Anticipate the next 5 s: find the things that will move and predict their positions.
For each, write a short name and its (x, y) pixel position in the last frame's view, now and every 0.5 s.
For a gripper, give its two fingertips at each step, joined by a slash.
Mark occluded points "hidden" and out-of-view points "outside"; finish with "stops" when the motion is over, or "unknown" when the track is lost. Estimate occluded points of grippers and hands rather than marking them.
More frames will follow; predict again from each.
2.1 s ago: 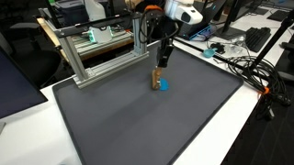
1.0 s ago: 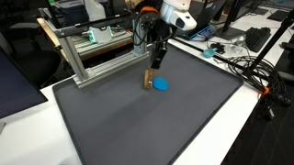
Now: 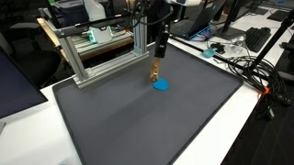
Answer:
wooden hand roller: (155, 68) (157, 69) (160, 71) (162, 74) (162, 76) stops
gripper: (159, 52)/(159, 47) (161, 51)/(161, 47) (164, 54)/(164, 49) (166, 57)/(166, 53) (166, 61)/(166, 56) stops

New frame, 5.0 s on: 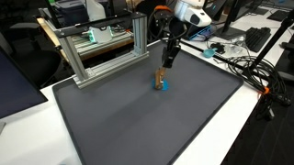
wooden hand roller: (160, 77) (159, 77) (159, 77) (158, 77) (158, 77) (157, 77) (157, 77) (156, 77) (155, 77) (142, 76) (139, 67)
gripper: (167, 62)/(167, 57) (167, 62)/(166, 57) (167, 62)/(166, 57) (166, 62)/(166, 57) (166, 62)/(165, 57) (165, 62)/(165, 57) (165, 62)/(164, 57) (164, 63)/(164, 57) (163, 63)/(163, 57) (150, 64)/(151, 58) (138, 57)/(142, 52)

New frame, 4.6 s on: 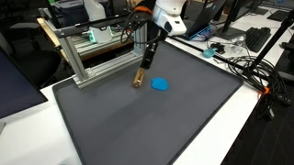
wooden hand roller: (139, 76) (139, 65) (139, 53) (137, 44) (135, 39) (129, 34) stops
gripper: (146, 63)/(148, 58) (138, 54)/(142, 49) (136, 36)/(142, 32) (134, 22)/(141, 20) (132, 16)/(140, 15) (124, 10)/(131, 9) (124, 15)/(131, 14) (123, 16)/(130, 14) (121, 15)/(128, 14) (119, 14)/(131, 12) (118, 10)/(133, 9)

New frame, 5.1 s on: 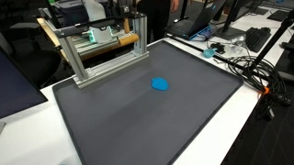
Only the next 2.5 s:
gripper: (118, 9)/(133, 8) (113, 3)/(130, 3) outside outside outside outside

